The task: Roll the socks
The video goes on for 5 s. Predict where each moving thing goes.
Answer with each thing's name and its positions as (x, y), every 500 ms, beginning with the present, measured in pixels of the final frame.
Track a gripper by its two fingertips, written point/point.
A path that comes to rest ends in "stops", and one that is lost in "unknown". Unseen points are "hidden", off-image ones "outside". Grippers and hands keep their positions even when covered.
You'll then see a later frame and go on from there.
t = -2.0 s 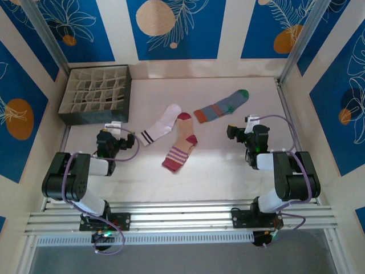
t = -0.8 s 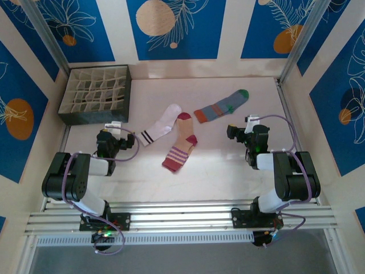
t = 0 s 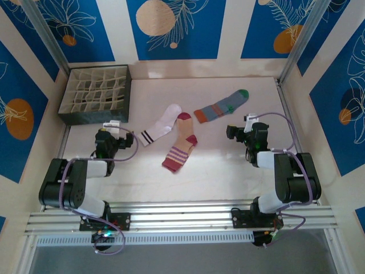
white sock with black stripes: (161, 126) (161, 126) (161, 126) (162, 127) (164, 132) (165, 136) (164, 138) (165, 140) (166, 142) stops
robot's left gripper: (109, 129)/(129, 131) (121, 119)/(133, 120) (147, 131)/(149, 131) (149, 136)/(151, 136) (157, 144)/(159, 144) (151, 148)/(156, 147) (151, 151)/(155, 149) (150, 155)/(156, 154) (139, 152)/(144, 149) (138, 155)/(143, 152) (138, 150)/(144, 149)
robot's right gripper: (231, 126)/(249, 126) (208, 114)/(225, 111) (179, 119)/(183, 118) (172, 119)/(175, 118) (172, 122)/(176, 120) (175, 125)/(180, 123) (180, 152)/(183, 151) (191, 150)/(196, 148) (162, 170)/(166, 162) (159, 168)/(162, 161) (169, 161)/(169, 161)

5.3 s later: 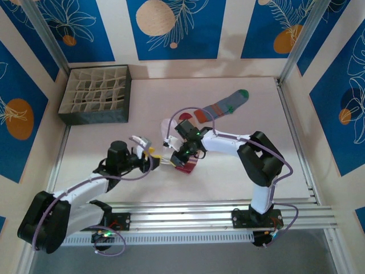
tan and red striped sock: (189, 143) (191, 143) (192, 143) (192, 142) (193, 142) (193, 141) (194, 141) (195, 140) stops
robot's left gripper: (154, 150)/(161, 157) (164, 155)/(170, 166) (171, 162)/(171, 162) (172, 164)/(172, 164) (172, 162)/(172, 163) (169, 156)/(172, 161) (177, 158)/(179, 166) (179, 163)/(181, 170) (183, 162)/(183, 162) (179, 161)/(179, 161) (177, 161)/(177, 161)
robot's right gripper: (173, 163)/(173, 162) (175, 164)/(176, 164) (178, 164)/(179, 163) (176, 165)/(180, 162) (178, 160)/(180, 159) (184, 158)/(184, 158) (185, 160)/(186, 160) (185, 160)/(185, 160) (185, 157)/(192, 155) (183, 152)/(187, 151) (179, 157)/(183, 156)

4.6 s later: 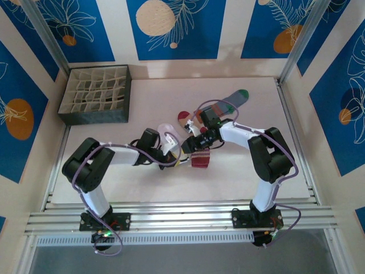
robot's left gripper: (179, 161)/(179, 161) (177, 161)/(177, 161) (176, 159)/(176, 159) (170, 155)/(172, 157) (176, 157)/(179, 164) (179, 161)/(179, 161) (182, 159)/(182, 159) (180, 158)/(180, 158) (180, 157)/(180, 157) (179, 157)/(179, 157) (172, 156)/(175, 159)
robot's right gripper: (181, 152)/(185, 151) (179, 157)/(183, 156) (182, 159)/(183, 158) (182, 158)/(182, 158) (182, 158)/(182, 158) (182, 160)/(185, 160) (183, 158)/(187, 158) (182, 156)/(186, 156) (182, 156)/(187, 155) (184, 157)/(186, 156) (183, 157)/(183, 157)

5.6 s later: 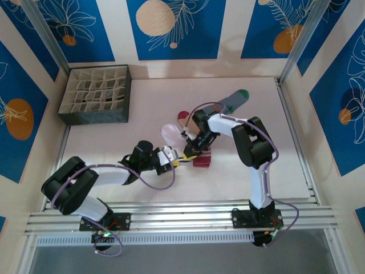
robot's left gripper: (176, 155)/(178, 162) (180, 156)/(182, 164) (183, 163)/(183, 163) (184, 162)/(184, 162) (183, 159)/(183, 159) (178, 158)/(179, 159) (178, 157)/(180, 163) (180, 158)/(181, 165) (184, 160)/(184, 160) (180, 157)/(180, 157) (178, 158)/(179, 160)

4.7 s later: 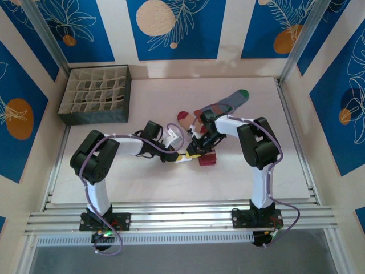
robot's left gripper: (180, 157)/(180, 157) (176, 155)/(177, 158) (182, 160)/(183, 166) (185, 158)/(185, 161) (187, 158)/(187, 158) (183, 155)/(183, 155) (182, 153)/(182, 153) (176, 152)/(178, 154) (183, 154)/(185, 162) (185, 161)/(185, 161) (184, 159)/(184, 159)
robot's right gripper: (187, 157)/(189, 157) (190, 158)/(190, 158) (189, 159)/(190, 159) (190, 159)/(190, 159) (194, 151)/(201, 152) (184, 149)/(189, 149) (185, 152)/(188, 152) (186, 154)/(186, 154) (189, 157)/(189, 157) (190, 159)/(191, 159) (189, 149)/(193, 150)

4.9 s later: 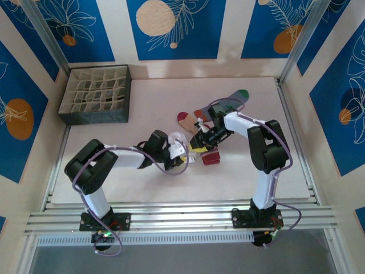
robot's left gripper: (184, 160)/(184, 160) (183, 158)/(183, 158) (182, 157)/(182, 157) (175, 154)/(177, 158) (184, 160)/(185, 166) (187, 163)/(187, 163) (186, 160)/(186, 160) (184, 158)/(185, 158) (179, 157)/(181, 159) (181, 158)/(183, 165) (188, 159)/(189, 166)
robot's right gripper: (190, 150)/(195, 151) (184, 153)/(189, 154) (188, 155)/(188, 155) (188, 157)/(188, 157) (190, 160)/(190, 160) (189, 160)/(194, 160) (187, 154)/(192, 154) (187, 155)/(188, 155) (187, 156)/(188, 156) (189, 159)/(190, 159) (190, 160)/(191, 160)

